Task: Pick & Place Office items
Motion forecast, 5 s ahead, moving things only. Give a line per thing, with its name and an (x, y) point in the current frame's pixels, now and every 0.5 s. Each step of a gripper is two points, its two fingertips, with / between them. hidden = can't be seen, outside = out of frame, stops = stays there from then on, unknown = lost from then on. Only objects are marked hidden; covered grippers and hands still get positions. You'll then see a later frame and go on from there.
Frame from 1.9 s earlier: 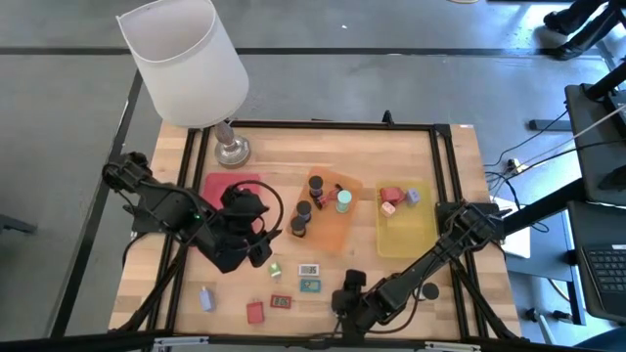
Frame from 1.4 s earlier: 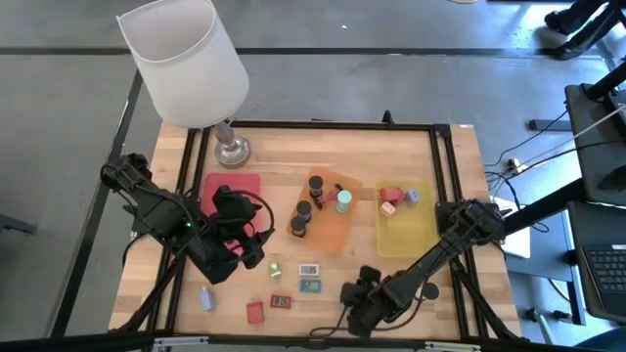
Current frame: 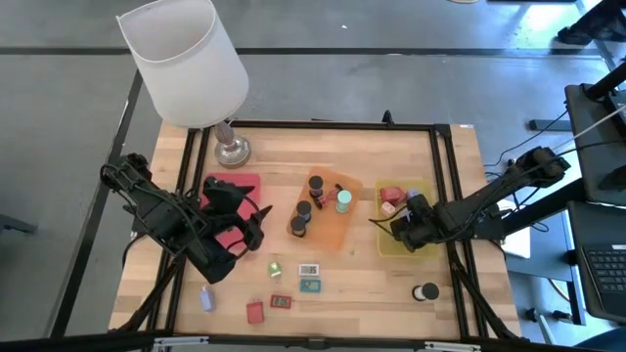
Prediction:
robot's left gripper: (255, 188)/(272, 205) (261, 179)/(280, 193) (259, 200)/(275, 217) (263, 228)/(256, 253) (276, 250)/(259, 266) (271, 252)/(253, 266) (282, 266)/(265, 278) (287, 268)/(272, 278) (282, 273)/(276, 278) (287, 273)/(276, 281) (273, 267)/(260, 271)
robot's right gripper: (401, 222)/(414, 217) (401, 219)/(413, 215) (394, 224)/(410, 216) (393, 225)/(411, 216) (379, 211)/(396, 204) stops

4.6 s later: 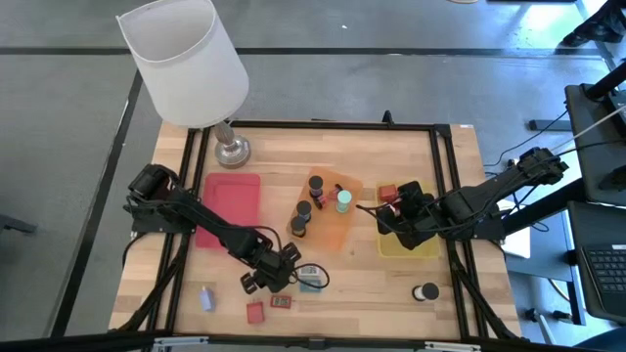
green pencil sharpener: hidden hidden hidden hidden hidden (301, 190) (304, 190) (315, 195) (330, 202) (335, 203) (335, 203)
robot's left gripper: (288, 273)/(276, 282) (273, 267)/(260, 270) (270, 265)/(257, 266) (273, 263)/(260, 263) (284, 253)/(276, 258) (311, 204)/(310, 217) (303, 178)/(306, 189) (314, 194)/(316, 198) (331, 201)/(333, 205) (336, 203)/(339, 207) (336, 201)/(338, 205)
robot's right gripper: (376, 211)/(394, 205) (375, 207)/(393, 201) (374, 208)/(392, 202) (374, 208)/(391, 202) (374, 208)/(391, 202) (355, 214)/(369, 204) (343, 210)/(350, 184) (342, 208)/(352, 178) (331, 220)/(338, 191) stops

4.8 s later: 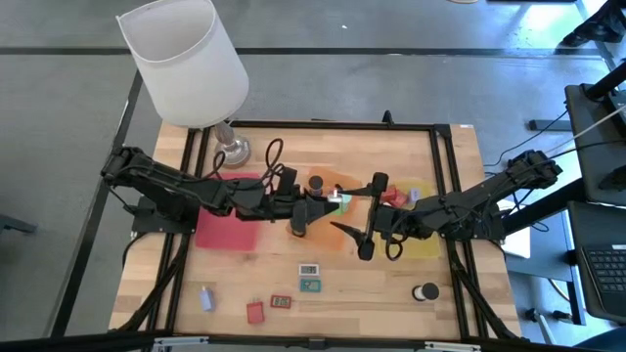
green pencil sharpener: (335, 202) (335, 203) (348, 202) (360, 201) hidden hidden hidden hidden hidden hidden hidden
robot's left gripper: (336, 201)/(338, 205) (336, 202)/(338, 205) (336, 201)/(338, 207) (328, 183)/(329, 190) (327, 188)/(327, 197) (326, 186)/(327, 196) (327, 187)/(327, 198) (327, 188)/(327, 199) (324, 198)/(320, 209) (271, 266)/(272, 276) (216, 272)/(230, 278)
robot's right gripper: (331, 221)/(337, 192) (331, 219)/(337, 194) (333, 212)/(337, 196) (357, 210)/(360, 196) (408, 229)/(415, 220) (419, 229)/(426, 219) (418, 222)/(422, 211) (416, 222)/(417, 211) (415, 227)/(420, 211) (407, 218)/(414, 199) (383, 204)/(392, 185)

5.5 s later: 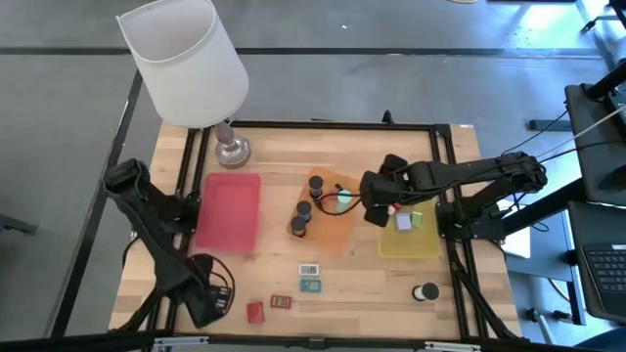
light blue pencil sharpener: hidden hidden hidden hidden hidden (292, 211) (303, 203) (308, 198) (308, 201) (324, 202) hidden
robot's left gripper: (190, 297)/(208, 300) (197, 299)/(213, 302) (205, 301)/(218, 303) (230, 290)/(237, 292) (264, 226)/(269, 232) (296, 205)/(300, 214) (309, 198)/(312, 208) (313, 194)/(316, 205) (313, 193)/(316, 206) (308, 196)/(313, 215) (304, 199)/(309, 218)
robot's right gripper: (368, 199)/(376, 179) (365, 199)/(373, 179) (363, 201)/(372, 181) (354, 201)/(363, 181) (313, 213)/(315, 191) (308, 214)/(306, 190) (309, 217)/(303, 191) (308, 212)/(304, 192) (306, 204)/(305, 194) (314, 202)/(313, 193) (377, 219)/(379, 211)

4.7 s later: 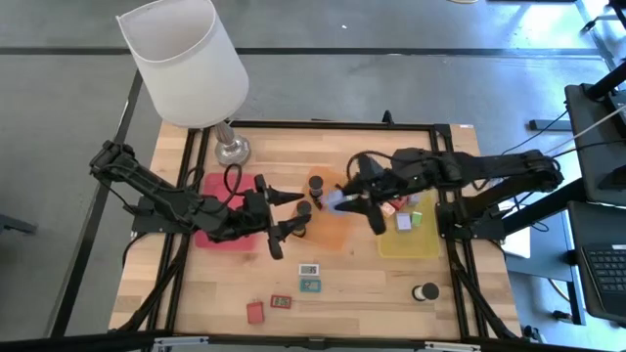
robot's left gripper: (305, 196)/(311, 214) (304, 199)/(309, 218) (304, 199)/(309, 217) (304, 199)/(309, 217) (304, 200)/(309, 219) (304, 200)/(309, 219) (304, 219)/(308, 235) (271, 256)/(279, 266) (246, 298)/(259, 302) (247, 312)/(261, 314) (279, 303)/(287, 313)
robot's right gripper: (333, 205)/(332, 197) (388, 225)/(391, 218) (391, 236)/(396, 231) (388, 230)/(393, 226) (384, 228)/(391, 224) (379, 226)/(388, 222) (377, 230)/(389, 223) (366, 220)/(376, 209) (363, 218)/(370, 204) stops

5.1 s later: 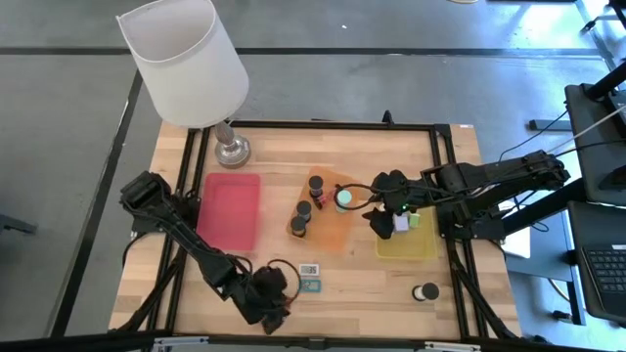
red digital timer: (281, 302) (281, 302) hidden hidden hidden hidden hidden hidden hidden hidden (236, 211)
robot's left gripper: (285, 300)/(290, 314) (287, 296)/(282, 312) (285, 295)/(281, 310) (286, 294)/(283, 304) (268, 227)/(273, 236) (226, 193)/(235, 197) (233, 208)/(241, 211) (235, 209)/(243, 211) (232, 207)/(243, 210) (240, 206)/(250, 213) (278, 246)/(279, 259)

